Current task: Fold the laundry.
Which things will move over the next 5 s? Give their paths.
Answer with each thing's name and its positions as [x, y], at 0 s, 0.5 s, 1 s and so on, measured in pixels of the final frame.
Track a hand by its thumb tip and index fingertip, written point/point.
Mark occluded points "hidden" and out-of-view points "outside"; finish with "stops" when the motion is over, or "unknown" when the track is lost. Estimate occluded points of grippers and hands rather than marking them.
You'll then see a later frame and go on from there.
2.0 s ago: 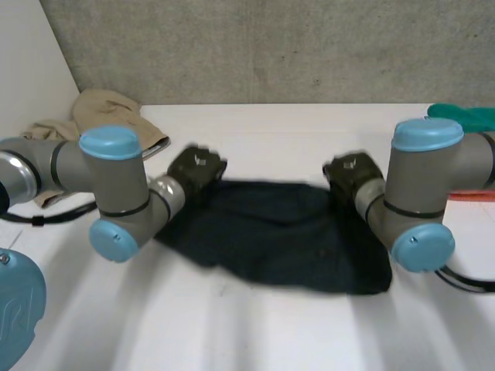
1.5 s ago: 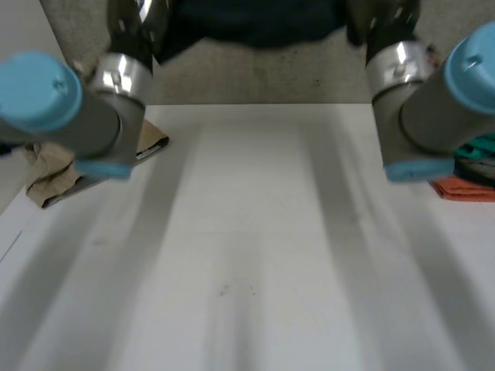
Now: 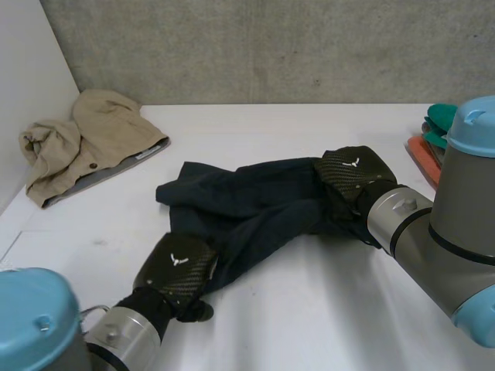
dark navy shorts: [263, 215] [264, 217] [274, 223] [276, 207] [240, 190] [196, 174] [152, 158] [194, 213] [219, 204] [251, 244] [263, 254]
left robot hand: [209, 311]/[217, 259] [206, 276]/[220, 240] [193, 234]/[204, 203] [186, 212]/[196, 181] [187, 191]/[197, 159] [188, 169]/[200, 136] [189, 147]/[203, 112] [247, 198]/[262, 157] [192, 159]/[207, 120] [177, 167]/[190, 135] [158, 165]/[170, 132]
right robot hand: [328, 214]/[316, 173] [336, 216]/[323, 176] [338, 244]/[325, 211] [341, 225]/[329, 200] [339, 203]/[327, 165] [336, 183]/[323, 128] [333, 164]/[319, 91] [265, 198]/[253, 167] [293, 172]/[276, 148] [293, 305]/[261, 241] [322, 254]/[275, 188]

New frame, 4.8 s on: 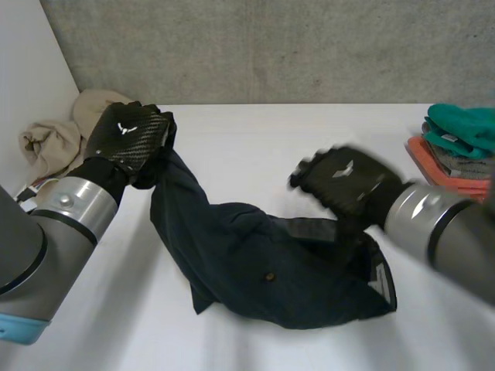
dark navy shorts: [263, 255] [263, 252] [275, 241] [280, 179] [265, 129] [244, 176] [235, 173] [236, 181] [273, 234] [274, 237] [274, 241]
left robot hand: [161, 166]/[172, 135] [153, 164]/[167, 128] [158, 172]/[171, 139] [160, 106]/[170, 87] [174, 65]/[181, 53] [196, 159]/[205, 130] [194, 150]/[204, 120] [189, 170]/[201, 138] [178, 305]/[193, 268] [180, 325]/[200, 280] [183, 344]/[206, 293]
right robot hand: [340, 259]/[292, 182] [295, 247]/[249, 196] [344, 203]/[311, 173] [372, 107]/[354, 95] [359, 82]/[344, 61] [333, 201]/[311, 157] [316, 205]/[301, 169] [313, 220]/[303, 191] [368, 278]/[354, 251] [364, 274]/[350, 246] [360, 269]/[345, 240]

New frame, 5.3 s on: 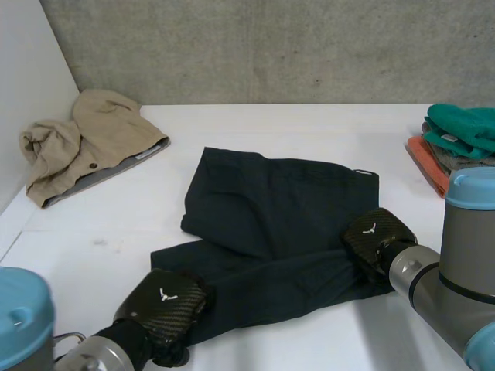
dark navy shorts: [275, 243] [277, 240] [279, 238] [280, 237] [273, 219] [254, 137] [265, 89] [271, 75] [254, 190] [249, 263] [249, 267]
left robot hand: [184, 356]/[210, 300] [183, 323]/[204, 275] [181, 290]/[198, 250] [180, 270]/[194, 235] [170, 235]/[184, 200] [126, 87]/[140, 56] [135, 39]/[145, 25] [149, 44]/[156, 38] [172, 249]/[186, 218] [179, 345]/[196, 307] [203, 251]/[216, 221]
right robot hand: [357, 267]/[343, 237] [378, 276]/[357, 231] [398, 285]/[371, 226] [411, 288]/[376, 216] [394, 275]/[368, 219] [410, 108]/[392, 73] [393, 48]/[381, 32] [367, 41]/[359, 36] [325, 230]/[314, 203] [352, 319]/[336, 290] [351, 321]/[335, 291]

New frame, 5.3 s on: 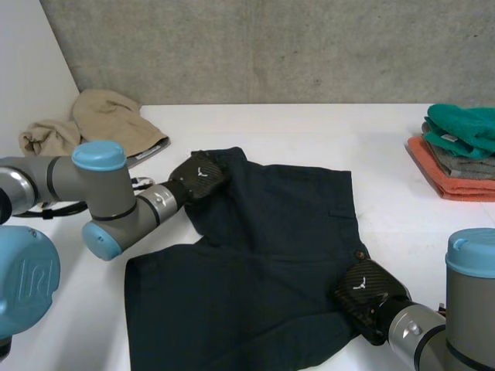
dark navy shorts: [249, 269] [246, 269] [245, 268] [247, 258] [250, 248] [253, 233] [258, 211] [261, 197] [261, 197] [292, 206] [312, 210]
left robot hand: [217, 196]/[227, 169] [189, 211]/[199, 188] [166, 228]/[178, 207] [171, 251]/[183, 225] [175, 274]/[189, 243] [178, 261]/[192, 221] [177, 193]/[189, 139] [186, 184]/[200, 115] [197, 215]/[214, 140] [195, 212]/[210, 135] [170, 205]/[180, 127]
right robot hand: [350, 322]/[334, 292] [350, 324]/[333, 295] [348, 320]/[331, 292] [345, 294]/[328, 265] [342, 267]/[325, 237] [341, 232]/[324, 195] [341, 182]/[327, 129] [341, 197]/[327, 140] [340, 221]/[329, 185] [377, 184]/[364, 158] [265, 207]/[237, 162]

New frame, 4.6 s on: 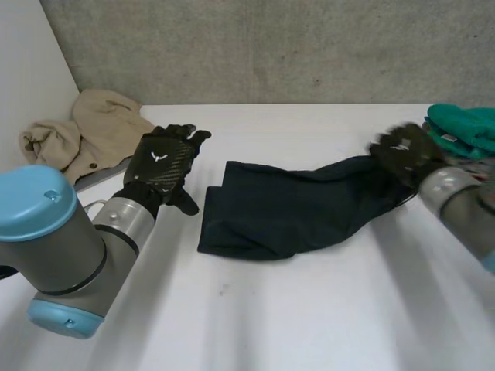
dark navy shorts: [300, 208] [316, 210] [316, 210] [316, 210] [289, 205] [259, 208] [249, 216] stops
left robot hand: [195, 211]/[209, 134] [164, 204]/[173, 125] [166, 209]/[177, 131] [168, 215]/[180, 138] [161, 210]/[170, 132] [148, 193]/[155, 112] [214, 168]/[229, 92] [220, 236]/[232, 189] [233, 172]/[265, 99] [244, 203]/[290, 128] [241, 206]/[288, 134]
right robot hand: [387, 176]/[372, 152] [234, 215]/[203, 165] [390, 199]/[367, 141] [404, 223]/[387, 184] [320, 206]/[304, 176] [243, 212]/[208, 173] [296, 188]/[267, 132] [280, 236]/[268, 189] [302, 223]/[275, 155] [265, 251]/[252, 199] [260, 240]/[247, 201]

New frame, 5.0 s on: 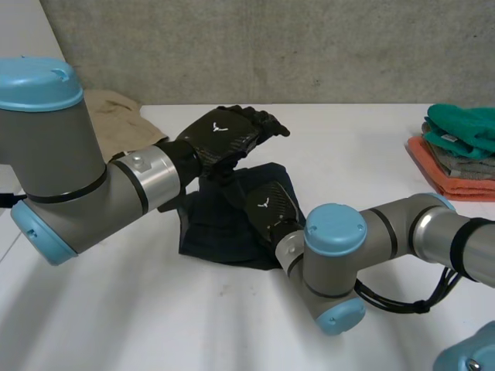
dark navy shorts: [245, 217] [241, 211] [241, 213] [241, 213] [241, 206] [362, 92] [431, 63] [466, 90] [485, 110] [478, 118] [473, 125]
left robot hand: [241, 206]/[288, 134] [236, 204]/[282, 131] [234, 213]/[282, 141] [235, 213]/[282, 143] [234, 215]/[280, 144] [232, 205]/[278, 132] [244, 207]/[294, 132] [265, 217]/[322, 139] [266, 205]/[322, 123] [238, 161]/[283, 72] [216, 125]/[251, 32]
right robot hand: [260, 240]/[247, 201] [257, 226]/[241, 185] [282, 264]/[252, 199] [265, 230]/[249, 184] [266, 216]/[252, 185] [388, 98]/[373, 64] outside outside outside outside outside

